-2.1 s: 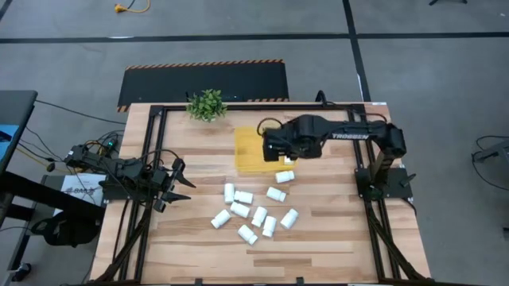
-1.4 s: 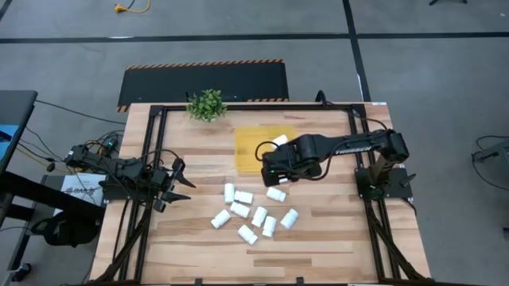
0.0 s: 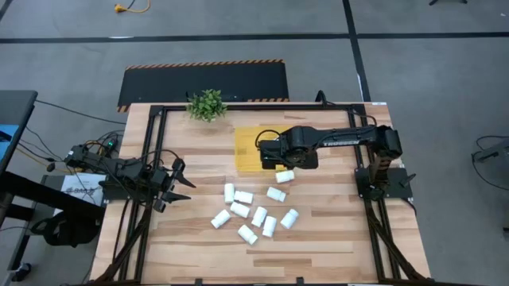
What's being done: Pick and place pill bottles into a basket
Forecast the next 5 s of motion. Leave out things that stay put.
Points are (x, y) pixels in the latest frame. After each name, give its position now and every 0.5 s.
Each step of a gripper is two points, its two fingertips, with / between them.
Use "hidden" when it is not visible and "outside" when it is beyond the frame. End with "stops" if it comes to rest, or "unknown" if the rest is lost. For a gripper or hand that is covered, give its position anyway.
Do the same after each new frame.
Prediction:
robot's right gripper: (275, 167)/(297, 166) (272, 170)/(293, 169) (273, 167)/(294, 166) (272, 169)/(293, 168) (276, 179)/(296, 174) (276, 181)/(295, 174) (275, 179)/(294, 172) (275, 178)/(294, 172) (275, 180)/(293, 173) stops

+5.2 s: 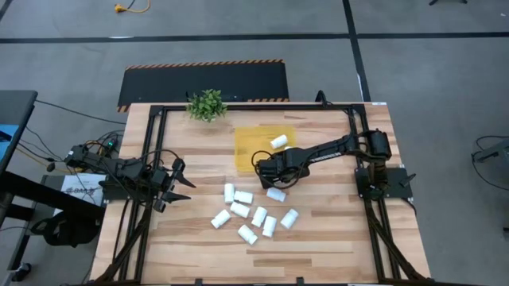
robot's right gripper: (272, 182)/(290, 176) (273, 181)/(289, 177) (273, 182)/(289, 177) (272, 178)/(289, 173) (265, 163)/(283, 160) (264, 156)/(281, 153) (264, 160)/(281, 158) (264, 160)/(281, 157) (265, 157)/(285, 155) (265, 170)/(286, 175) (266, 189)/(288, 194)

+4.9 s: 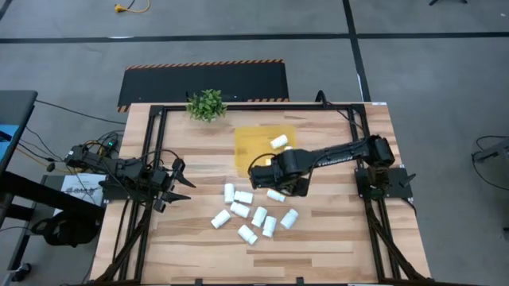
robot's right gripper: (265, 184)/(287, 190) (266, 196)/(287, 202) (265, 190)/(285, 196) (261, 195)/(282, 201) (265, 194)/(285, 200) (266, 192)/(286, 198) (265, 193)/(285, 198) (266, 192)/(286, 198) (267, 192)/(286, 200) (268, 191)/(286, 201) (268, 188)/(285, 199)

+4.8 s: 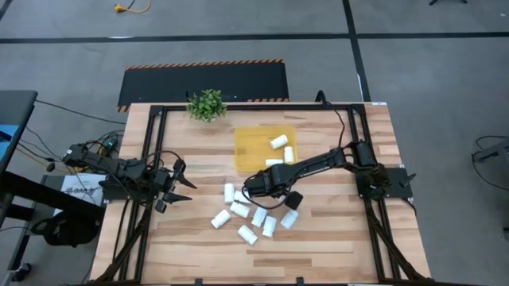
white pill bottle: (276, 194) (276, 194) (276, 194) (276, 188) (274, 173) (273, 158) (274, 153) stops
robot's right gripper: (268, 189)/(285, 200) (268, 187)/(285, 200) (271, 187)/(284, 197) (270, 187)/(285, 197) (269, 180)/(285, 189) (261, 158)/(279, 164) (264, 151)/(282, 153) (265, 151)/(283, 153) (264, 151)/(283, 153) (270, 159)/(289, 154) (279, 185)/(298, 173)

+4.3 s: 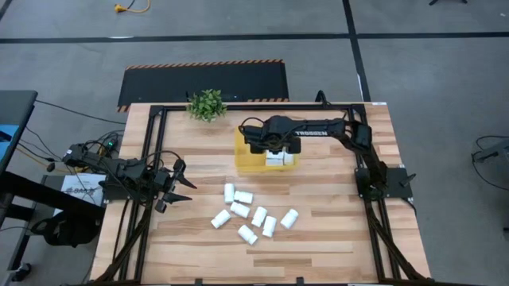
robot's right gripper: (265, 151)/(285, 151) (275, 174)/(294, 164) (289, 208)/(305, 191) (297, 229)/(311, 210) (295, 235)/(308, 216) (294, 233)/(305, 213) (288, 227)/(298, 207) (285, 227)/(296, 208) (285, 227)/(296, 209) stops

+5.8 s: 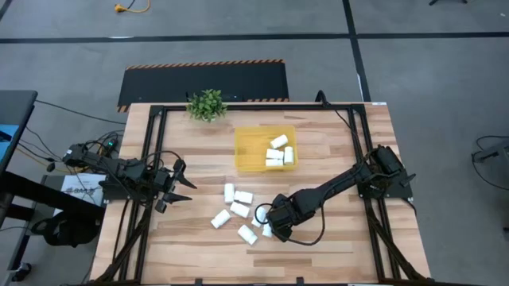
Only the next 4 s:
white pill bottle: hidden hidden (266, 161) (263, 159) (259, 157) (255, 155) (254, 155) stops
robot's right gripper: (284, 227)/(294, 214) (276, 213)/(287, 200) (262, 183)/(275, 171) (254, 158)/(267, 149) (247, 158)/(260, 149) (245, 161)/(259, 153) (244, 159)/(260, 156) (245, 162)/(261, 161) (243, 163)/(260, 161)

